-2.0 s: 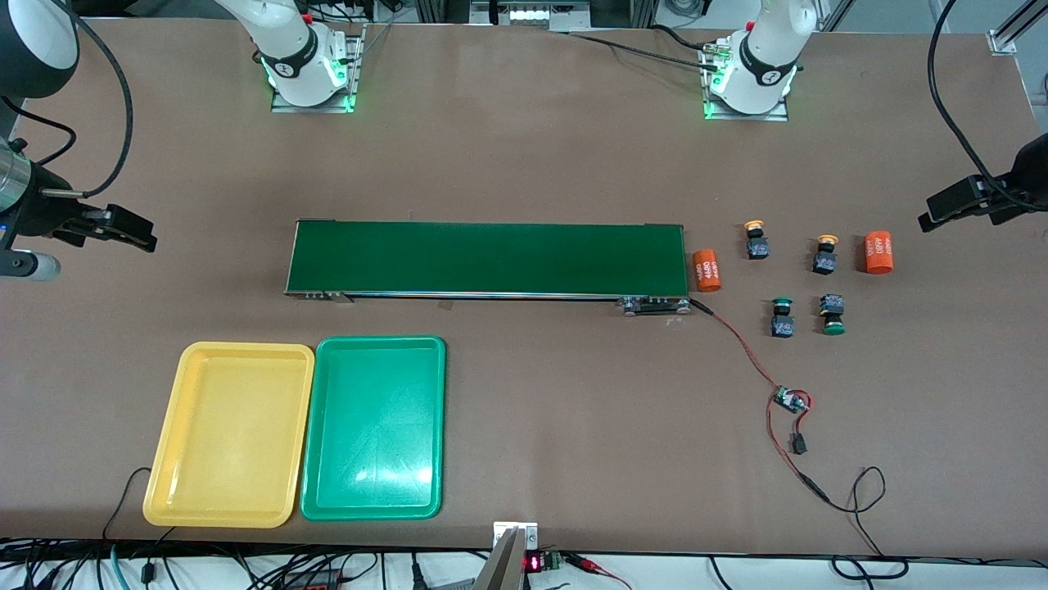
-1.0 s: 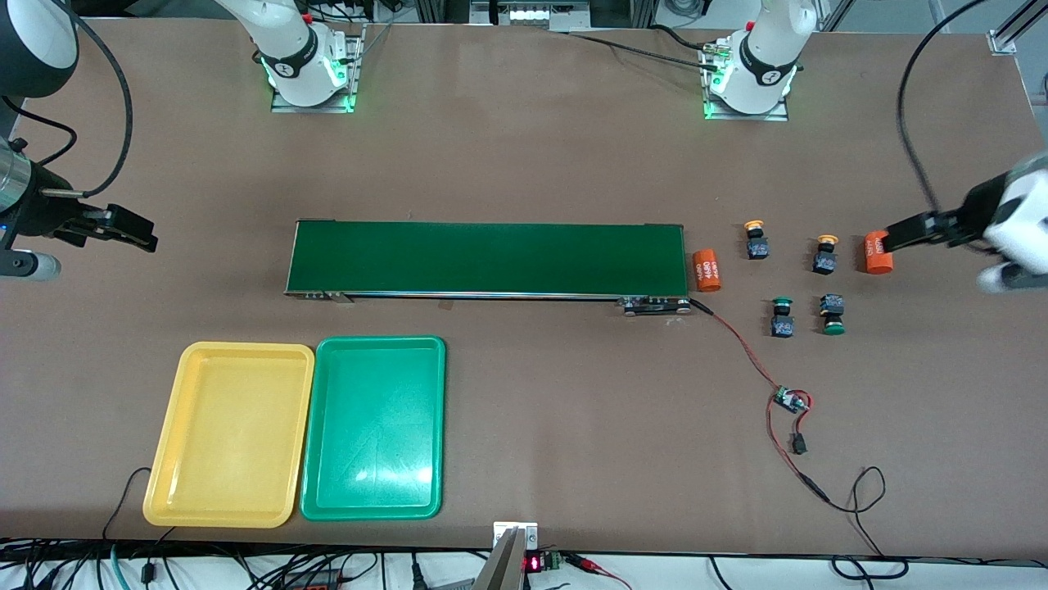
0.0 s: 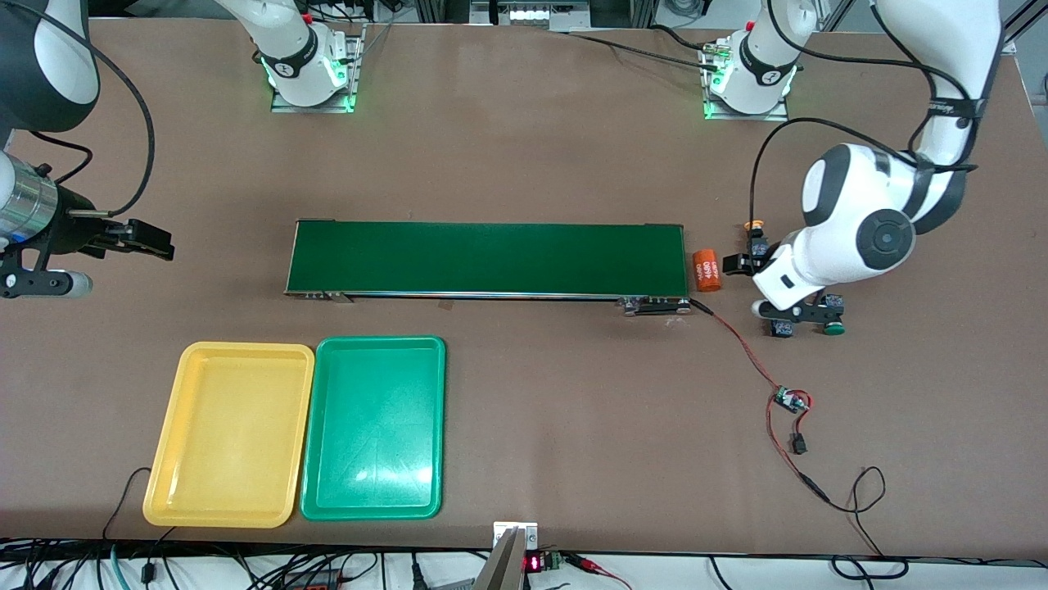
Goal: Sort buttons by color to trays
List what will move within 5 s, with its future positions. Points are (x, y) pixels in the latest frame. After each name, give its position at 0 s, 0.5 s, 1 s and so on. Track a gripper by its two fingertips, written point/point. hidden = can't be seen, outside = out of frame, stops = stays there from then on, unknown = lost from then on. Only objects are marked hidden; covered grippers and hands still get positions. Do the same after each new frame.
orange cylinder: (706, 269) (706, 269) (706, 269) (706, 269) (706, 269) (712, 269) (719, 270) (711, 267) (679, 259) (647, 251) (633, 261)
robot's left gripper: (729, 270)/(774, 275) (709, 274)/(750, 278) (709, 277)/(749, 279) (700, 274)/(739, 275) (696, 274)/(734, 275) (697, 269)/(722, 270) (713, 278)/(733, 282) (686, 253)/(705, 269) (670, 248)/(678, 269) (645, 244)/(645, 265) (672, 252)/(680, 293)
robot's right gripper: (107, 252)/(169, 255) (124, 243)/(185, 244) (150, 223)/(207, 224) (186, 187)/(238, 187) (275, 183)/(326, 185) (327, 193)/(376, 191) stops

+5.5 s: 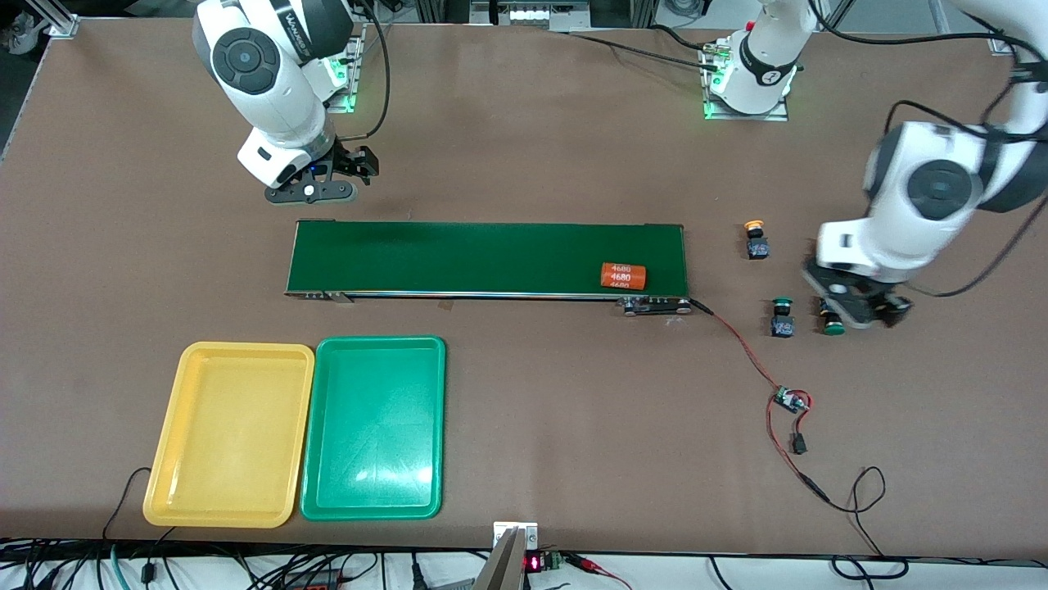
orange cylinder: (622, 275) (613, 254) (605, 242) (594, 257) (584, 254) (574, 252) (563, 249) (551, 254) (541, 256) (531, 254) (520, 254)
orange cylinder: hidden (878, 251) (878, 251) (878, 251) (886, 259) (895, 267) (832, 282) (731, 266) (683, 255) (655, 251) (643, 251)
robot's left gripper: (832, 282)/(870, 318) (898, 264)/(947, 278) (882, 250)/(921, 256) (863, 245)/(900, 251) (864, 251)/(885, 257) (877, 258)/(897, 267) (831, 278)/(851, 295) (716, 254)/(723, 276) (674, 241)/(675, 264) (653, 240)/(652, 264) (685, 248)/(695, 292)
robot's right gripper: (314, 185)/(365, 182) (314, 184)/(364, 182) (320, 203)/(370, 199) (323, 215)/(374, 211) (324, 215)/(375, 212) (325, 215)/(375, 212) (330, 211)/(380, 210) stops

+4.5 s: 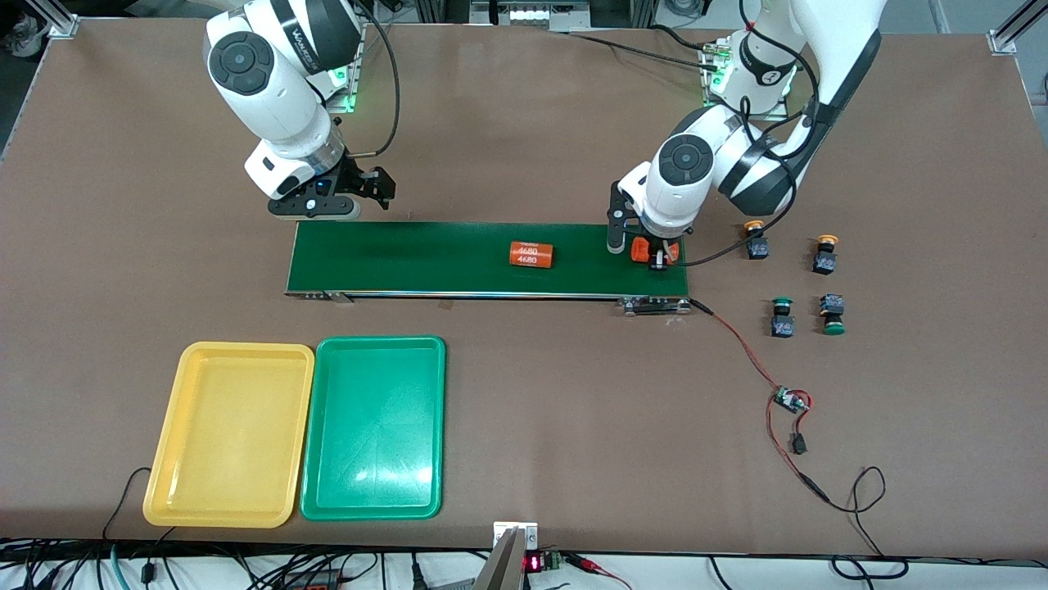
orange cylinder: (530, 254) (520, 254) (509, 254) (498, 254) (488, 254) (478, 254) (468, 254) (459, 253) (447, 252) (437, 252) (427, 252)
orange cylinder: (655, 251) (643, 251) (632, 251) (621, 251) (611, 251) (601, 251) (591, 251) (582, 251) (571, 251) (560, 251) (549, 251)
green-capped push button: (783, 316) (783, 316) (783, 316) (783, 316) (783, 316) (782, 317) (777, 318) (779, 307) (690, 253) (657, 252) (642, 258)
robot's left gripper: (653, 240)/(652, 264) (687, 249)/(698, 293) (772, 276)/(806, 311) (780, 301)/(824, 314) (769, 315)/(809, 323) (760, 314)/(797, 320) (764, 317)/(781, 320) (768, 305)/(786, 310) (685, 255)/(705, 258) (653, 257)/(672, 260) (635, 260)/(657, 263)

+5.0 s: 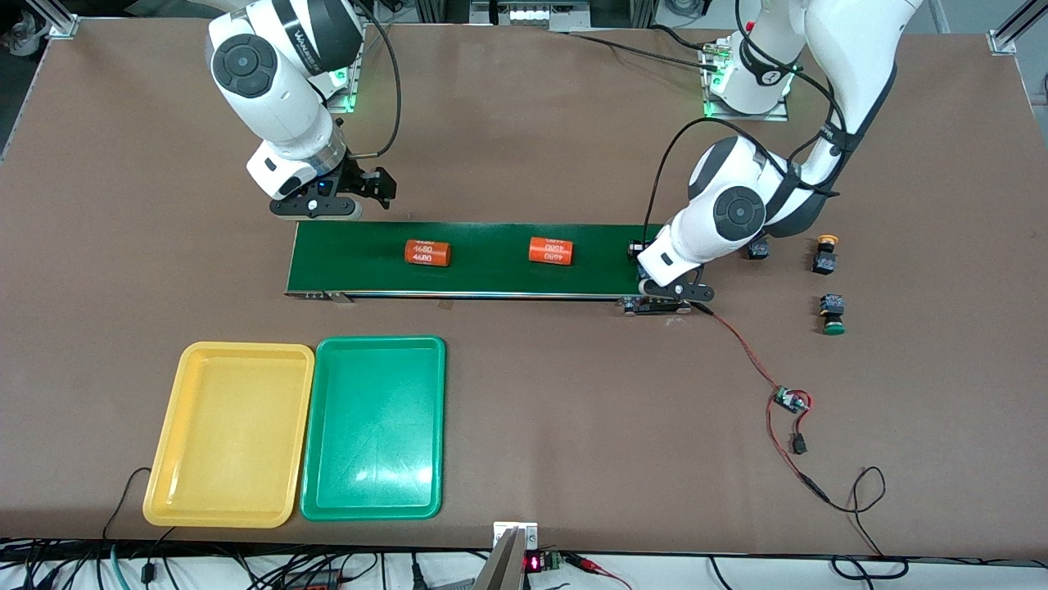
orange cylinder: (427, 252) (417, 252) (407, 252) (397, 252) (387, 252) (376, 252) (367, 251) (358, 251) (347, 251) (336, 251) (326, 251)
orange cylinder: (550, 251) (540, 251) (530, 251) (520, 251) (510, 251) (499, 251) (489, 249) (480, 249) (470, 249) (460, 249) (449, 249)
green-capped push button: (642, 257) (636, 261) (627, 261) (617, 261) (606, 261) (596, 261) (586, 261) (577, 261) (566, 261) (555, 261) (544, 261)
green-capped push button: (832, 315) (832, 315) (832, 315) (832, 315) (832, 315) (830, 315) (839, 319) (773, 292) (687, 249) (659, 250) (646, 257)
robot's left gripper: (636, 260)/(657, 262) (667, 280)/(712, 281) (782, 302)/(822, 290) (806, 295)/(845, 290) (809, 300)/(849, 300) (812, 300)/(842, 303) (826, 309)/(843, 311) (758, 277)/(777, 279) (672, 241)/(691, 241) (652, 245)/(669, 245) (632, 248)/(657, 248)

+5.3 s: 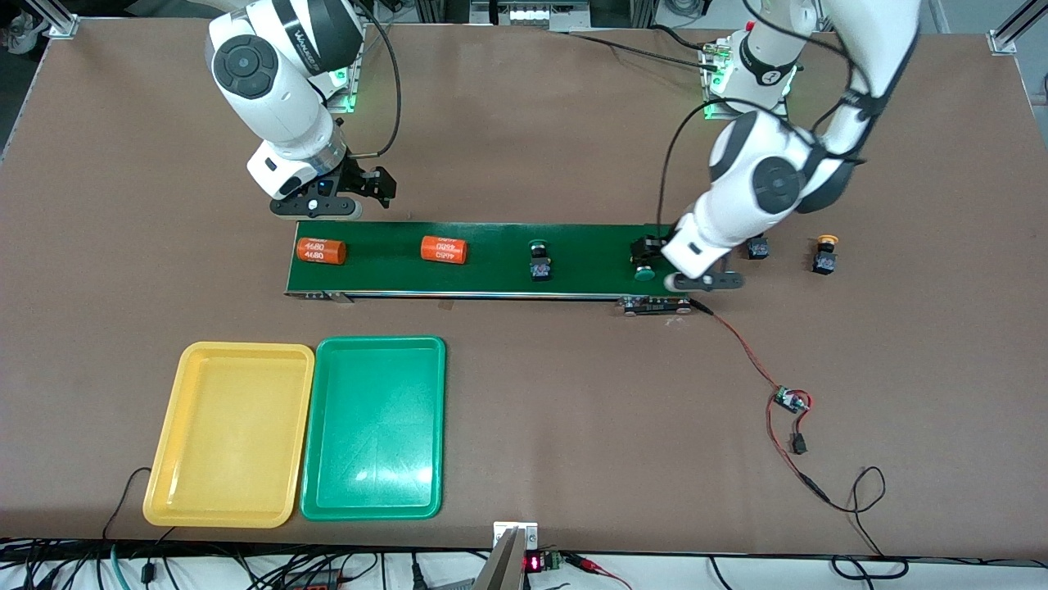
orange cylinder: (321, 251) (311, 249) (300, 247) (288, 245) (266, 244) (251, 244) stops
orange cylinder: (444, 249) (433, 249) (423, 249) (413, 249) (402, 248) (391, 247) (380, 247) (371, 247) (361, 247) (351, 247) (341, 247)
green-capped push button: (539, 261) (529, 260) (518, 259) (509, 259) (498, 259) (488, 259) (477, 259) (469, 259) (462, 258) (445, 267) (411, 289)
green-capped push button: (642, 261) (631, 260) (620, 259) (610, 259) (600, 259) (590, 259) (580, 259) (569, 259) (559, 259) (549, 259) (538, 259)
yellow-capped push button: (755, 239) (755, 239) (755, 239) (755, 239) (755, 239) (757, 241) (763, 248) (776, 270) (676, 243) (642, 249) (622, 258)
robot's left gripper: (640, 260)/(681, 259) (753, 272)/(793, 266) (758, 247)/(798, 247) (744, 247)/(781, 247) (739, 246)/(775, 246) (738, 242)/(771, 241) (758, 253)/(775, 253) (764, 273)/(784, 274) (661, 247)/(681, 247) (627, 253)/(647, 254) (610, 263)/(637, 265)
robot's right gripper: (336, 204)/(384, 205) (353, 202)/(401, 204) (396, 217)/(442, 219) (414, 236)/(460, 239) (432, 243)/(478, 245) (434, 249)/(480, 250) (435, 250)/(480, 251) (436, 252)/(480, 249) (437, 255)/(474, 252) (439, 260)/(458, 258) (402, 296)/(423, 295)

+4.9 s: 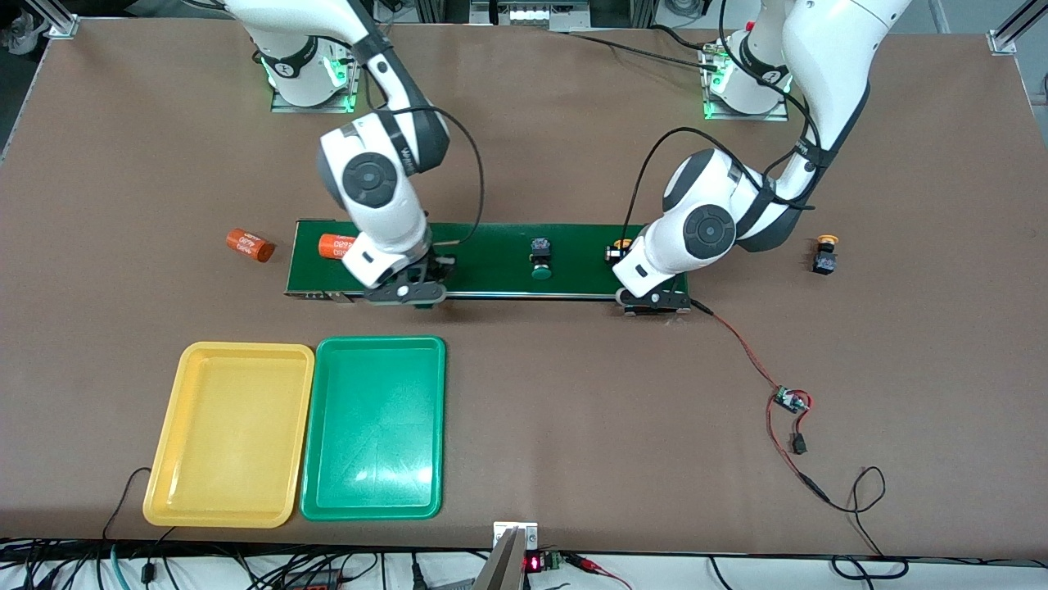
orange cylinder: (342, 247) (336, 247) hidden hidden hidden hidden (276, 255) (262, 275) (262, 296) (263, 308) (265, 316)
green-capped push button: (431, 275) (350, 333) (341, 369) (350, 379) stops
green-capped push button: (540, 259) (530, 257) (520, 257) (510, 257) (501, 257) (492, 257) (482, 257) (473, 257) (463, 257) stops
yellow-capped push button: (624, 257) (615, 259) (605, 259) (596, 259) (586, 259) (577, 259) (568, 258) (558, 257) (548, 257) (538, 257) (529, 257)
yellow-capped push button: (825, 254) (825, 254) (825, 254) (825, 254) (825, 254) (825, 254) (825, 254) (812, 256) (788, 260) (729, 255) (663, 247)
robot's left gripper: (615, 261)/(636, 263) (689, 289)/(735, 283) (838, 280)/(878, 269) (826, 258)/(867, 257) (812, 253)/(853, 255) (808, 254)/(847, 258) (802, 252)/(835, 259) (825, 259)/(841, 265) (800, 263)/(820, 268) (708, 259)/(728, 263) (652, 251)/(671, 254)
robot's right gripper: (416, 285)/(436, 284) (335, 338)/(357, 337) (333, 371)/(353, 370) (335, 379)/(360, 377) (324, 360)/(372, 354) (359, 286)/(405, 284) (401, 239)/(446, 239) (417, 243)/(461, 245) (418, 244)/(462, 247) stops

